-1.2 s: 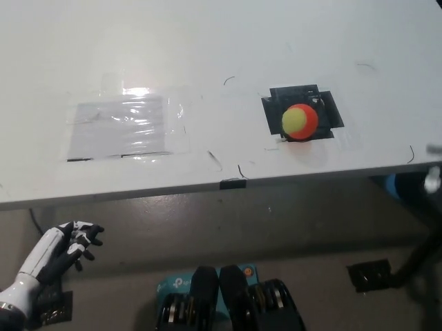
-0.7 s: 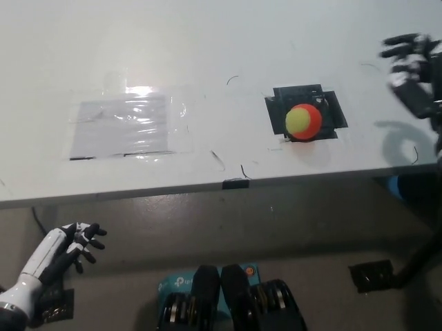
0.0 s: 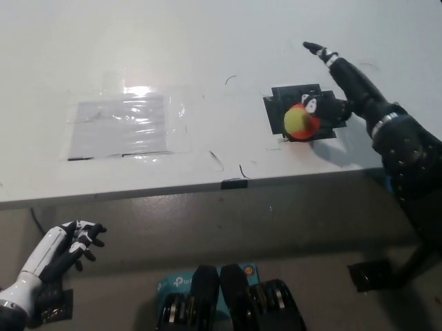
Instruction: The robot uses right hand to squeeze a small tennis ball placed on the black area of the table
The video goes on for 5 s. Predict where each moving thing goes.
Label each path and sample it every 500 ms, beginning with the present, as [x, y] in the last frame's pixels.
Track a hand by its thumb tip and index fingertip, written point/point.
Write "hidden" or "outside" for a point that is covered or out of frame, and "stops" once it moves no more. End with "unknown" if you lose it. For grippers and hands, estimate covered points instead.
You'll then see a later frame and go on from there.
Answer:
yellow and orange tennis ball: [302, 121] [304, 123] [315, 119] [317, 120] [321, 127] [343, 115] [367, 96] [380, 95] [379, 102] [367, 113] [344, 133]
left robot hand: [99, 226]/[106, 230] [99, 221]/[108, 227] [104, 219]/[111, 222] [107, 218]/[113, 218] [107, 217]/[111, 217] [101, 217]/[107, 219] stops
right robot hand: [304, 97]/[303, 43] [270, 118]/[270, 76] [294, 131]/[302, 93] [297, 129]/[304, 100] [296, 129]/[307, 109] [324, 105]/[330, 93] [367, 76]/[352, 74] [394, 70]/[367, 68] [391, 76]/[365, 77] [365, 92]/[352, 91] [323, 124]/[332, 111]

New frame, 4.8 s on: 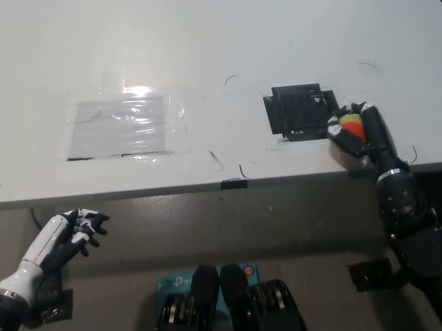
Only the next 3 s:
yellow and orange tennis ball: [350, 133] [331, 132] [301, 120] [301, 122] [304, 125] [310, 129] [306, 130]
left robot hand: [102, 216]/[109, 219] [104, 217]/[108, 217] [104, 216]/[110, 217] [106, 216]/[111, 217] [106, 216]/[111, 217] [103, 219]/[109, 220] [102, 225]/[108, 226]
right robot hand: [331, 120]/[340, 110] [307, 132]/[316, 113] [282, 134]/[278, 99] [278, 142]/[278, 98] [270, 148]/[279, 88] [357, 101]/[365, 50] [415, 191]/[421, 176]

